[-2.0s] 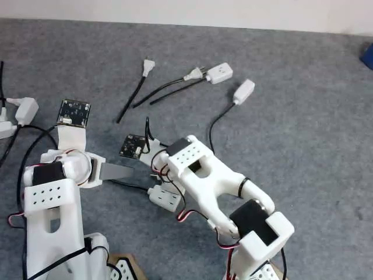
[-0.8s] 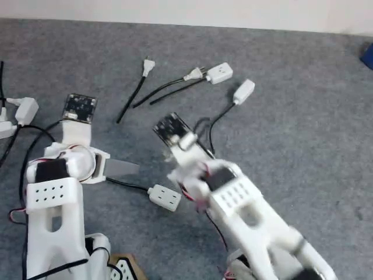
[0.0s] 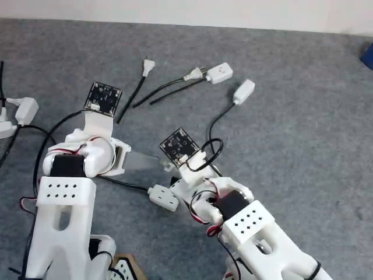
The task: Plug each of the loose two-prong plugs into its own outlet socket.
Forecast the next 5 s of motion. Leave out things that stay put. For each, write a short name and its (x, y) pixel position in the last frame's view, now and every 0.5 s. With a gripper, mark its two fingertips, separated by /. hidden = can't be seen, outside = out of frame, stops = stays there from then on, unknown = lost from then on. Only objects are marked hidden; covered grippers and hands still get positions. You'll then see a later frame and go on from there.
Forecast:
white two-prong plug with black cord: (192, 184) (195, 183) (196, 183) (196, 183) (196, 183) (196, 183) hidden (194, 184) (193, 186) (190, 190) (188, 192)
left gripper: (160, 159)/(159, 165) (167, 164)/(166, 170) (165, 164)/(164, 170) (155, 163)/(154, 169) (143, 162)/(142, 167) (143, 162)/(143, 168) (142, 161)/(141, 167) (140, 161)/(140, 167) (140, 159)/(139, 165) (147, 161)/(146, 167) (161, 170)/(159, 177)
right gripper: (168, 173)/(175, 165) (170, 174)/(178, 163) (175, 178)/(185, 163) (174, 180)/(186, 162) (169, 178)/(182, 160) (169, 176)/(181, 160) (170, 175)/(179, 163) (173, 172)/(180, 163) (173, 173)/(180, 165) (169, 177)/(177, 168) (165, 183)/(172, 174)

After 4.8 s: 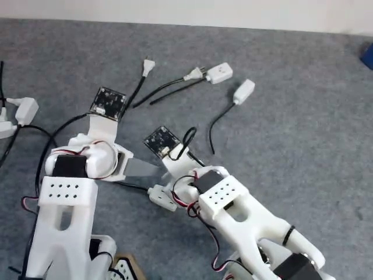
white two-prong plug with black cord: (188, 192) hidden hidden hidden hidden (189, 184) (189, 184) (189, 184) (189, 184) (189, 186) (189, 190)
left gripper: (160, 167)/(158, 173) (164, 174)/(161, 182) (164, 177)/(161, 185) (162, 175)/(160, 186) (151, 165)/(149, 175) (137, 153)/(136, 160) (136, 159)/(135, 165) (134, 164)/(133, 170) (135, 162)/(134, 168) (139, 162)/(138, 168) (148, 162)/(147, 168)
right gripper: (166, 180)/(173, 171) (163, 186)/(171, 177) (163, 188)/(171, 178) (158, 187)/(171, 173) (167, 187)/(182, 169) (181, 188)/(195, 167) (171, 188)/(183, 167) (162, 188)/(172, 167) (163, 184)/(170, 169) (164, 180)/(170, 170) (168, 175)/(174, 166)

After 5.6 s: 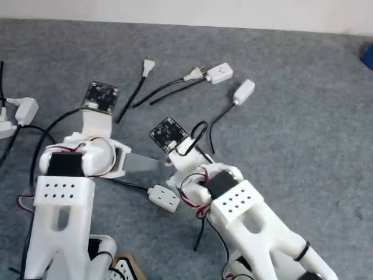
white two-prong plug with black cord: (189, 195) (187, 202) (188, 207) (189, 207) (188, 206) hidden hidden hidden hidden (157, 206) (148, 205)
left gripper: (159, 162)/(157, 168) (168, 168)/(166, 174) (167, 171)/(166, 176) (168, 171)/(166, 177) (162, 168)/(161, 175) (142, 164)/(141, 170) (124, 160)/(124, 166) (123, 160)/(123, 166) (123, 160)/(123, 166) (120, 158)/(120, 164) (104, 147)/(105, 154)
right gripper: (171, 170)/(178, 162) (167, 178)/(174, 170) (167, 184)/(174, 175) (167, 185)/(174, 177) (166, 185)/(173, 176) (162, 189)/(167, 179) (159, 192)/(163, 182) (163, 192)/(164, 182) (168, 192)/(174, 187) (172, 191)/(182, 193) (165, 192)/(176, 194)

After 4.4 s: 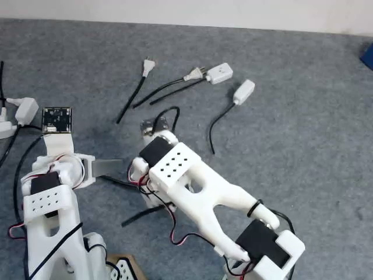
white two-prong plug with black cord: (159, 206) (150, 205) (145, 202) (158, 189) (171, 177) (176, 183) (179, 195) (181, 202) (177, 194) (167, 185) (164, 182)
left gripper: (124, 160)/(124, 166) (107, 149)/(108, 156) (97, 143)/(99, 150) (110, 154)/(111, 160) (123, 164)/(123, 170) (134, 168)/(133, 174) (144, 170)/(143, 176) (148, 170)/(148, 176) (132, 160)/(132, 166) (119, 157)/(119, 163) (114, 158)/(115, 163)
right gripper: (173, 191)/(184, 192) (167, 192)/(177, 194) (161, 190)/(171, 192) (158, 175)/(167, 173) (156, 161)/(163, 154) (156, 166)/(163, 157) (158, 175)/(165, 167) (160, 180)/(167, 172) (162, 169)/(170, 162) (164, 161)/(173, 156) (168, 160)/(178, 158)

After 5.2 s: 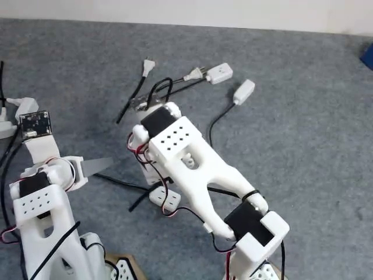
white two-prong plug with black cord: (162, 181) (152, 183) (129, 193) (132, 193) (129, 205) (131, 199) (134, 189) (140, 183) (140, 201) (159, 185) hidden
left gripper: (112, 158)/(113, 163) (112, 159)/(114, 164) (112, 157)/(113, 163) (90, 149)/(93, 155) (85, 149)/(87, 154) (85, 149)/(87, 154) (85, 149)/(87, 154) (85, 149)/(87, 154) (85, 149)/(87, 154) (85, 149)/(87, 154) (92, 150)/(94, 155)
right gripper: (170, 160)/(181, 159) (167, 166)/(177, 167) (149, 180)/(160, 183) (152, 180)/(163, 184) (149, 191)/(159, 194) (152, 188)/(162, 191) (155, 180)/(166, 185) (161, 177)/(171, 181) (159, 185)/(169, 189) (174, 164)/(185, 167) (200, 192)/(200, 181)

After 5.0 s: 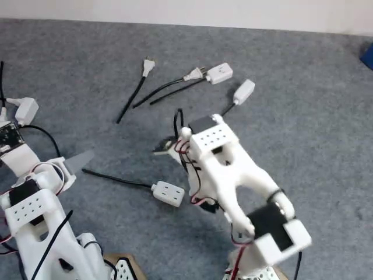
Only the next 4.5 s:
white two-prong plug with black cord: hidden hidden hidden hidden (238, 204) (238, 204) (230, 202) (197, 193) hidden hidden
white outlet socket with black cord: (151, 188) (151, 188) (151, 188) (151, 188) (151, 188) (151, 188) (151, 188) (147, 186) (144, 186) (143, 187)
left gripper: (92, 150)/(94, 155) (98, 152)/(100, 158) (103, 156)/(105, 162) (107, 162)/(109, 167) (112, 167)/(113, 172) (110, 169)/(111, 174) (108, 169)/(110, 174) (122, 162)/(122, 168) (142, 164)/(141, 171) (157, 174)/(156, 181)
right gripper: (200, 192)/(200, 181) (204, 197)/(208, 186) (206, 200)/(212, 189) (207, 203)/(212, 189) (208, 205)/(212, 190) (208, 205)/(211, 192) (206, 202)/(210, 191) (176, 188)/(182, 178) (158, 184)/(165, 175) (159, 190)/(166, 181)

